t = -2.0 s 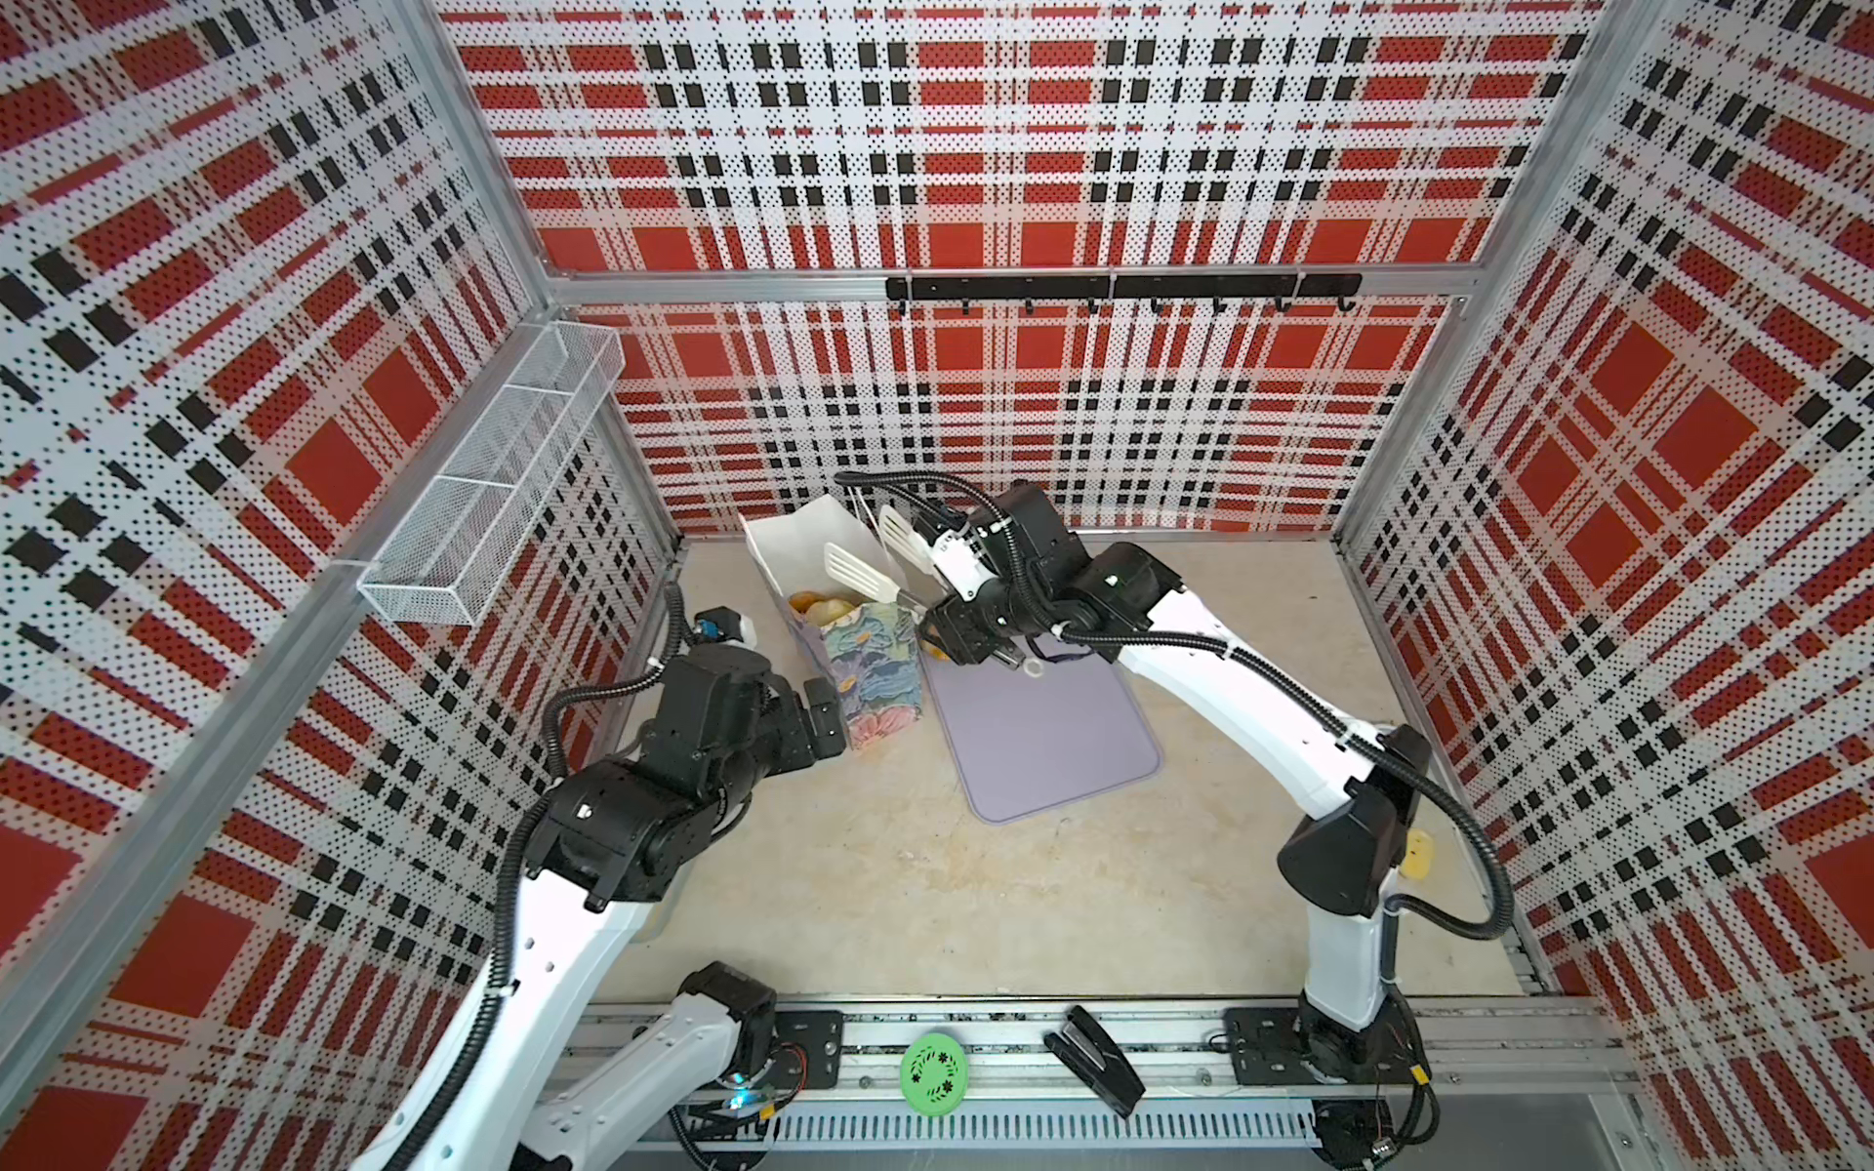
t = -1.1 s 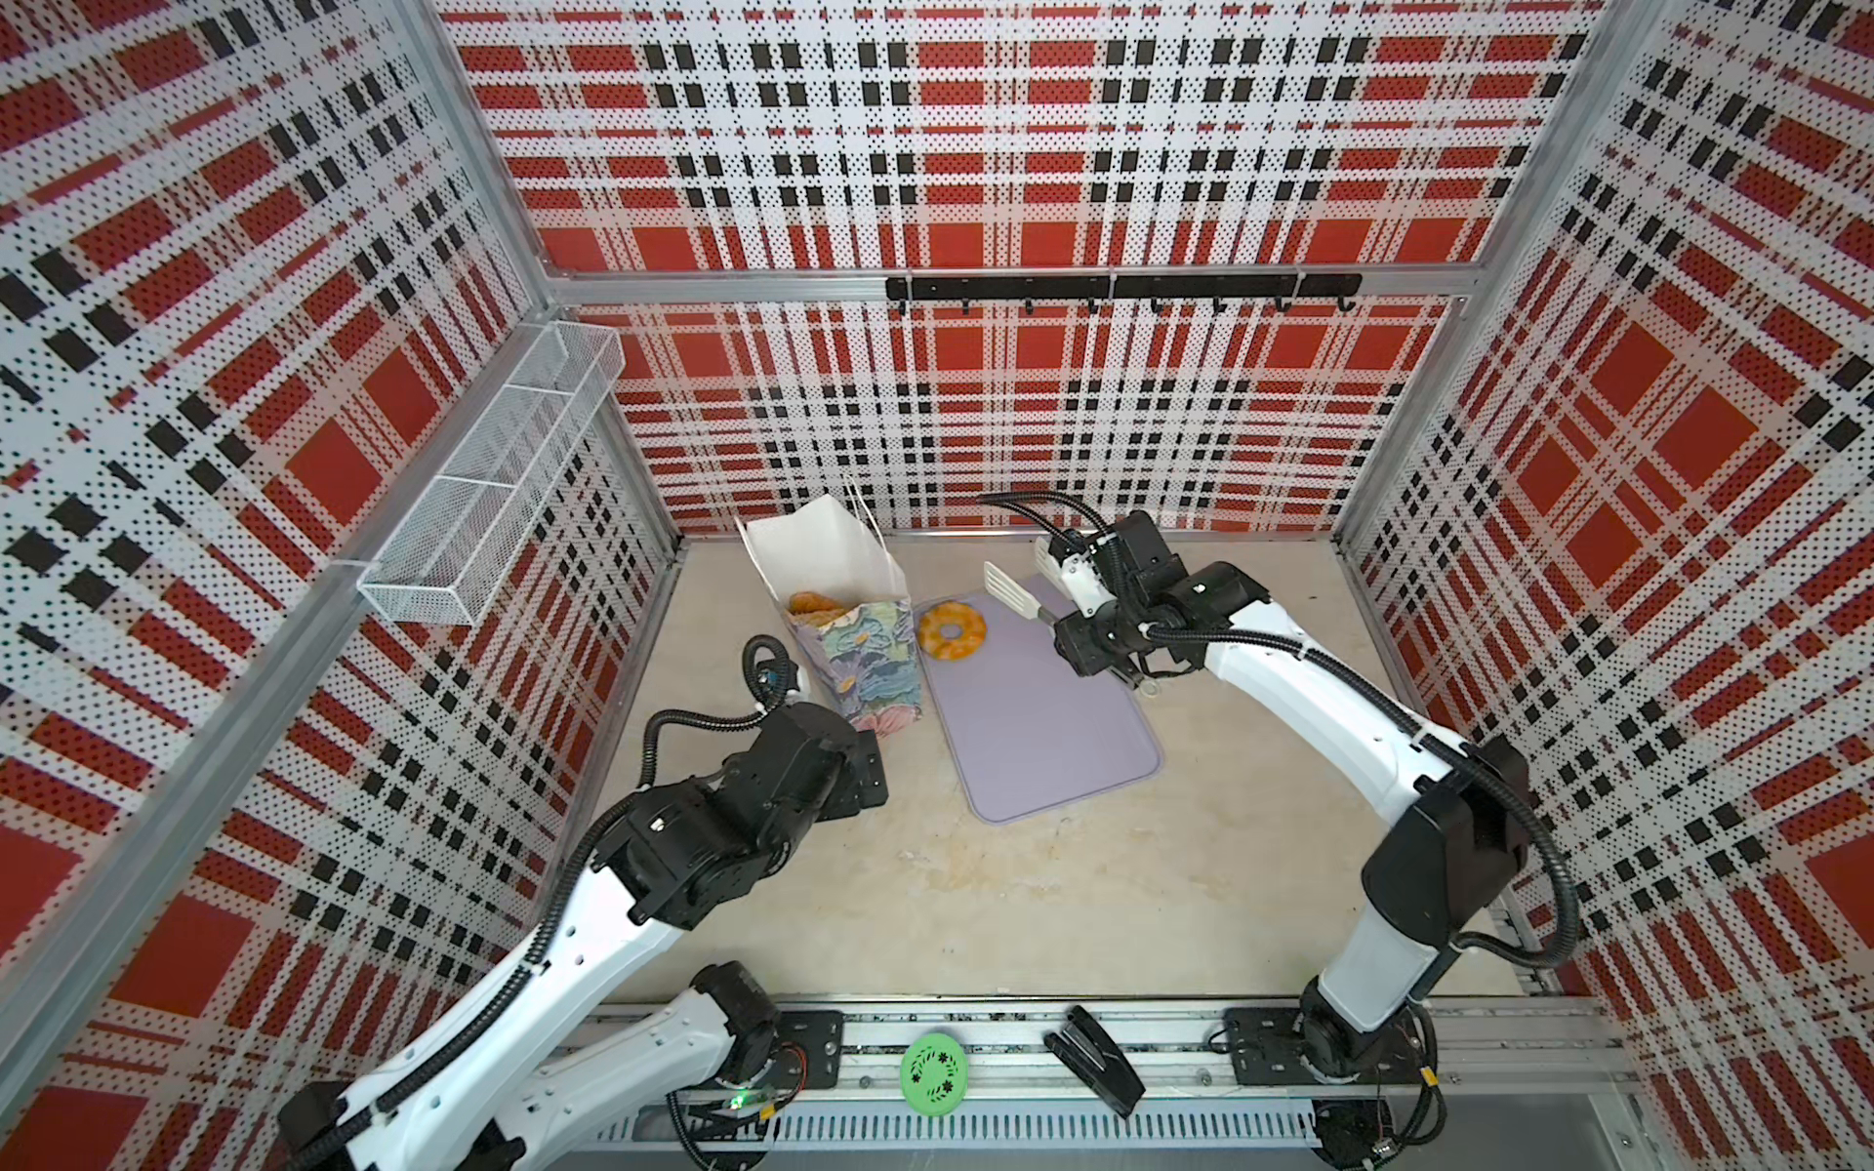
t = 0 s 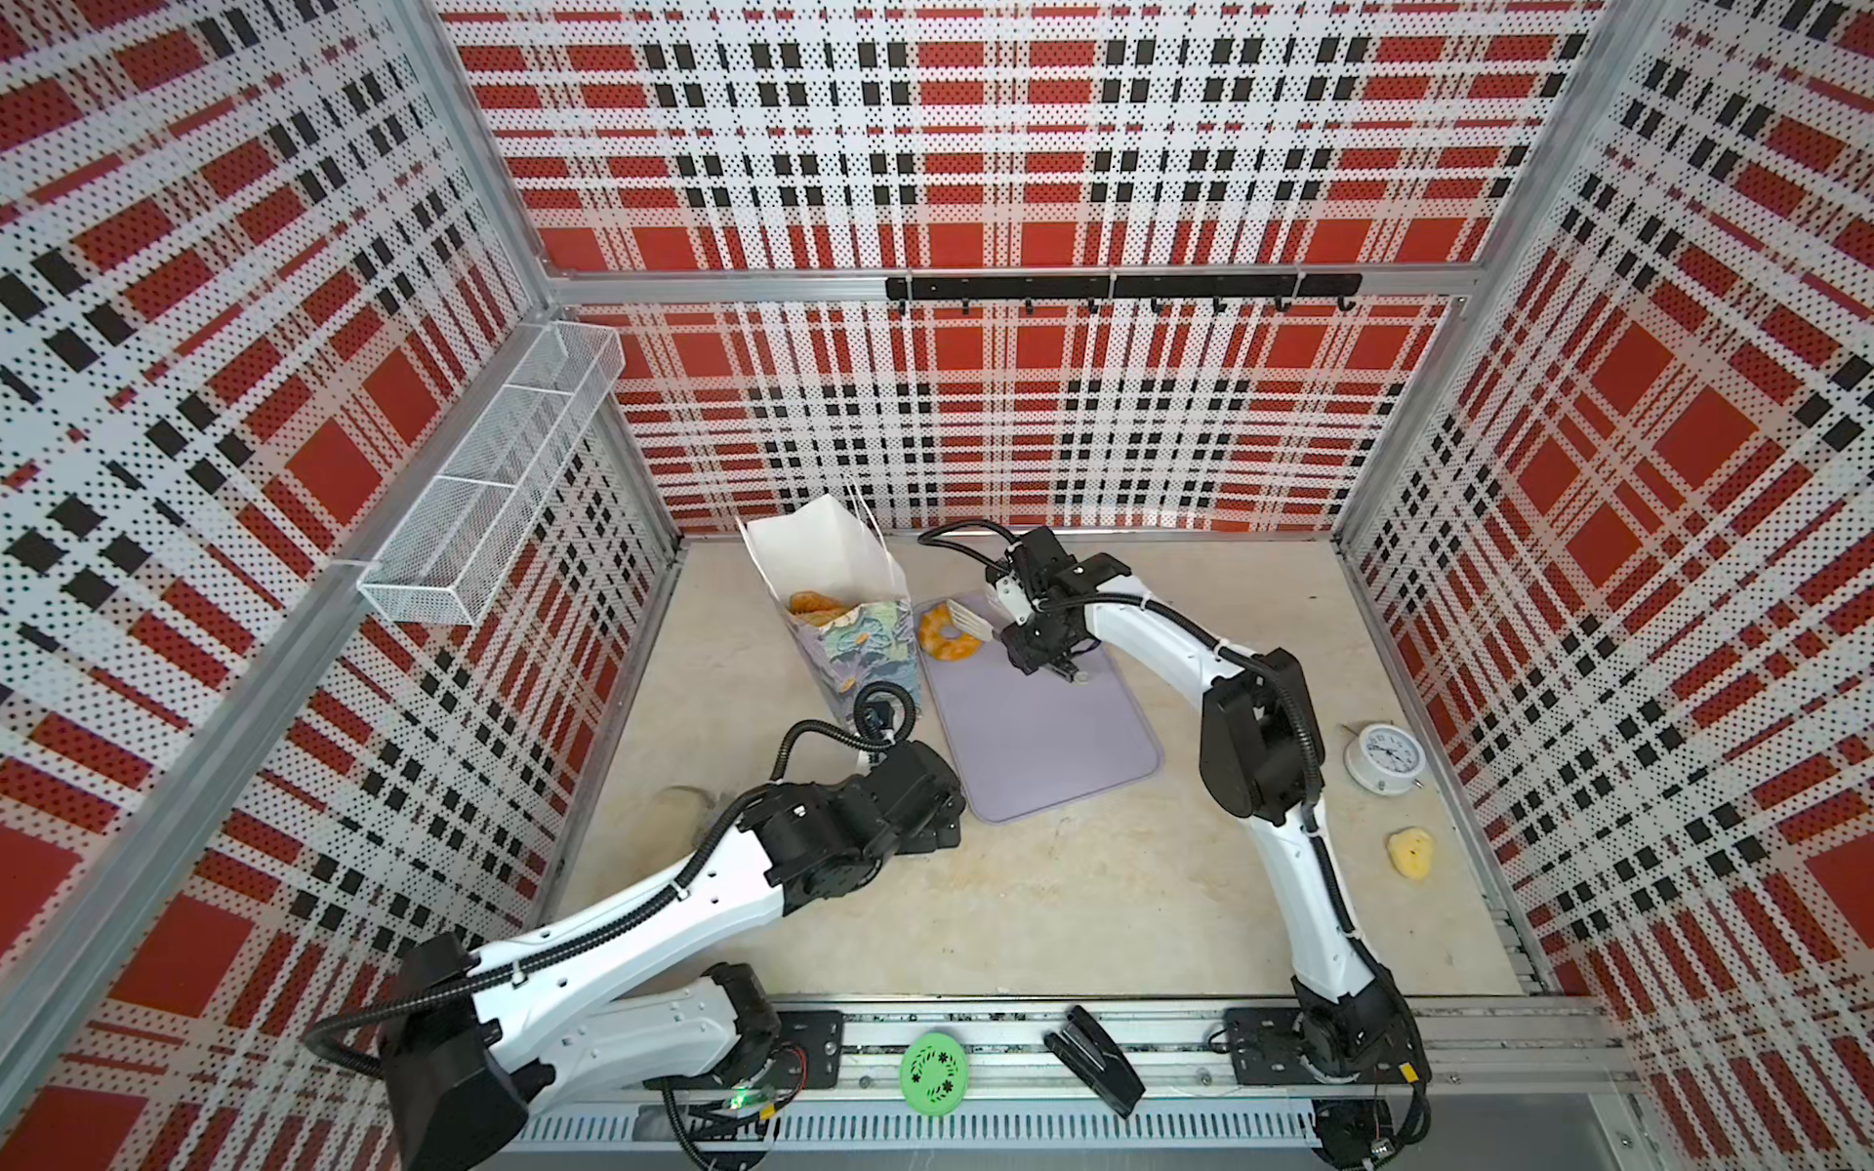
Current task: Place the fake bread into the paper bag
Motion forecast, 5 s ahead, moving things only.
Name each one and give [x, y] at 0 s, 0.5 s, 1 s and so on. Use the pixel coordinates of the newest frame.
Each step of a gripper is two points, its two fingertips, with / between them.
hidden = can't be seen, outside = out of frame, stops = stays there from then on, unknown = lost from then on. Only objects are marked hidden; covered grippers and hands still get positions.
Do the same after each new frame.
ring-shaped fake bread: [952, 629] [955, 635] [998, 688] [1015, 703] [1019, 703] [1021, 703] [1024, 702] [1027, 700] [1027, 692] [1024, 678] [1006, 641]
white-tipped tongs: [1010, 629] [1022, 650] [1075, 703] [1086, 700] [1086, 690] [1082, 690] [1085, 691] [1088, 691] [1090, 685] [1092, 675] [1080, 645]
robot's left gripper: [866, 805]/[946, 799] [875, 804]/[954, 798] [884, 807]/[962, 806] [910, 803]/[988, 807] [926, 801]/[1004, 811] [935, 800]/[1012, 812] [934, 798]/[1012, 810] [926, 785]/[1006, 794] [921, 772]/[1001, 779] [921, 756]/[1003, 764] [904, 726]/[987, 733]
robot's right gripper: [1013, 660]/[1036, 645] [1027, 676]/[1043, 664] [1082, 733]/[1099, 719] [1095, 736]/[1117, 717] [1093, 727]/[1113, 709] [1094, 728]/[1110, 712] [1106, 728]/[1115, 717] [1104, 722]/[1112, 714] [1102, 721]/[1110, 714] [1099, 705]/[1107, 697] [1083, 680]/[1093, 673]

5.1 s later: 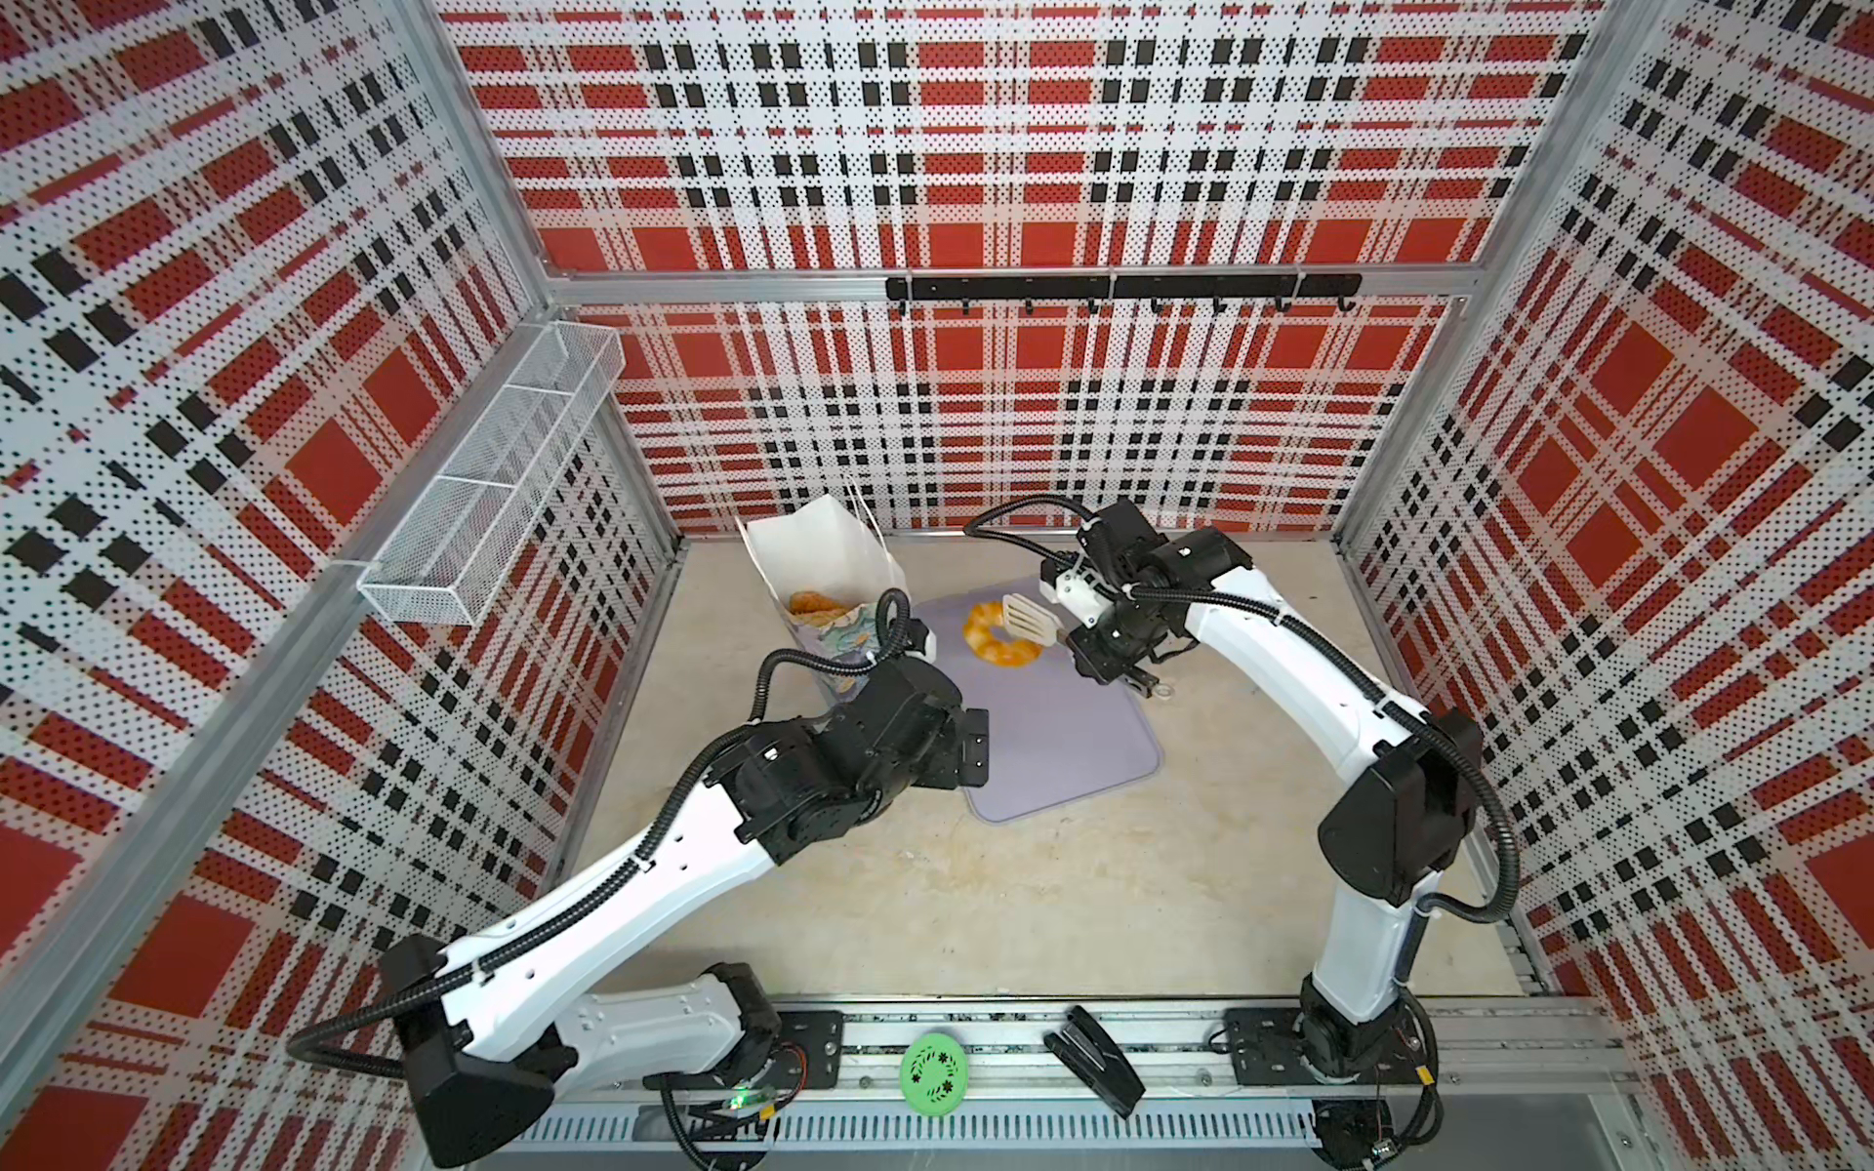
ring-shaped fake bread: [1001, 632] [968, 596] [931, 570] [889, 562] [846, 554] [843, 568] stops
white-tipped tongs: [1078, 638] [1052, 613] [1020, 595] [979, 588] [939, 582] [922, 580] [949, 573] [1045, 593] [1148, 642] [1213, 687] [1201, 692]
robot's left gripper: [899, 722]/[983, 729] [867, 694]/[954, 701] [798, 679]/[890, 677] [720, 687]/[814, 668] [711, 706]/[803, 683] [716, 711]/[807, 688] [725, 725]/[814, 703] [750, 716]/[842, 701] [757, 737]/[848, 721] [753, 776]/[839, 753] [755, 786]/[840, 761]
robot's right gripper: [1080, 672]/[1090, 665] [1054, 650]/[1065, 643] [1015, 620]/[1026, 612] [957, 599]/[968, 590] [919, 611]/[931, 601] [915, 609]/[940, 588] [934, 611]/[962, 587] [1018, 618]/[1047, 596] [1168, 691]/[1201, 680] [1207, 714]/[1241, 713] [1192, 711]/[1225, 712]

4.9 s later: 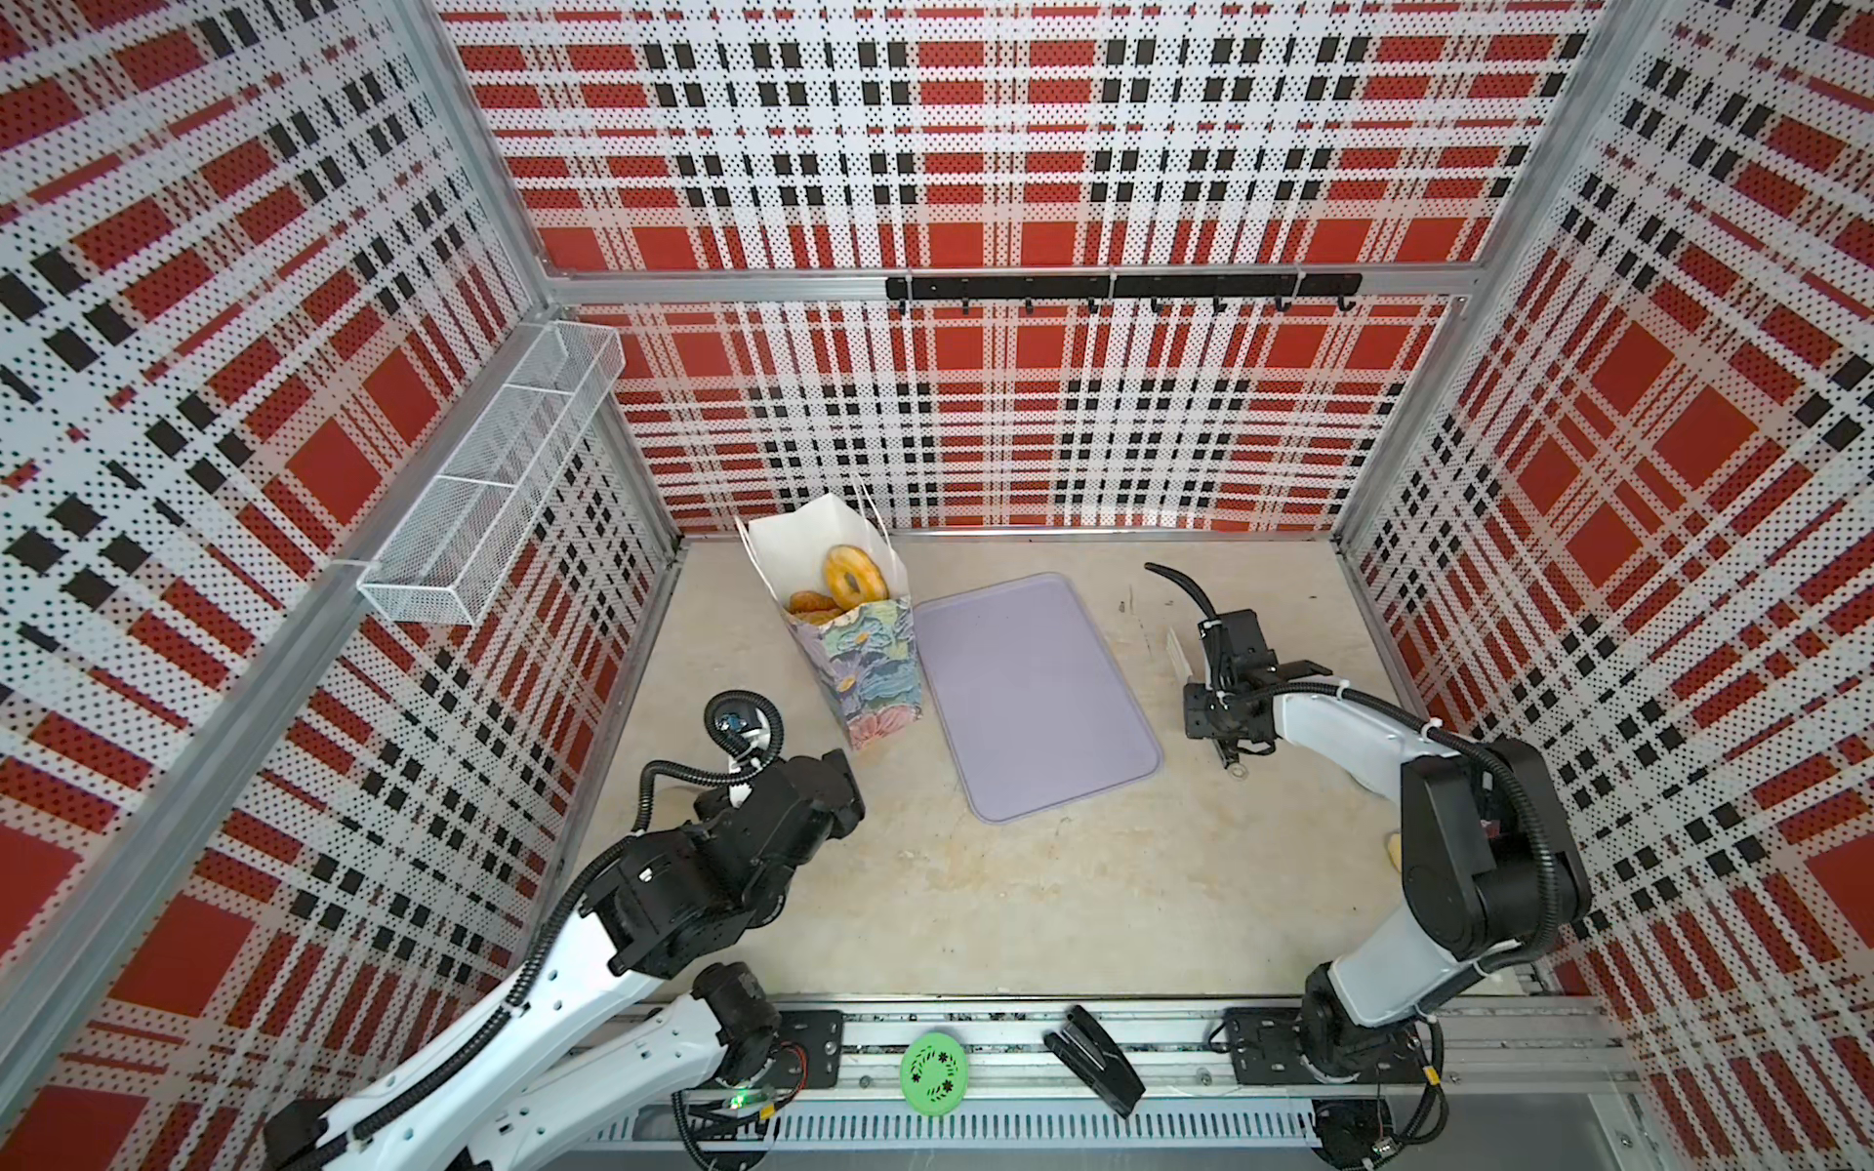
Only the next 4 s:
robot's left gripper: [755, 784]/[840, 758] [758, 792]/[841, 766] [755, 796]/[838, 768] [753, 795]/[836, 767] [721, 766]/[808, 740] [698, 747]/[779, 728] [722, 721]/[796, 709] [746, 684]/[816, 678] [747, 681]/[818, 675]
robot's right gripper: [1195, 717]/[1228, 717] [1183, 714]/[1230, 716] [1170, 721]/[1236, 726] [1221, 706]/[1297, 703] [1222, 695]/[1295, 696] stops

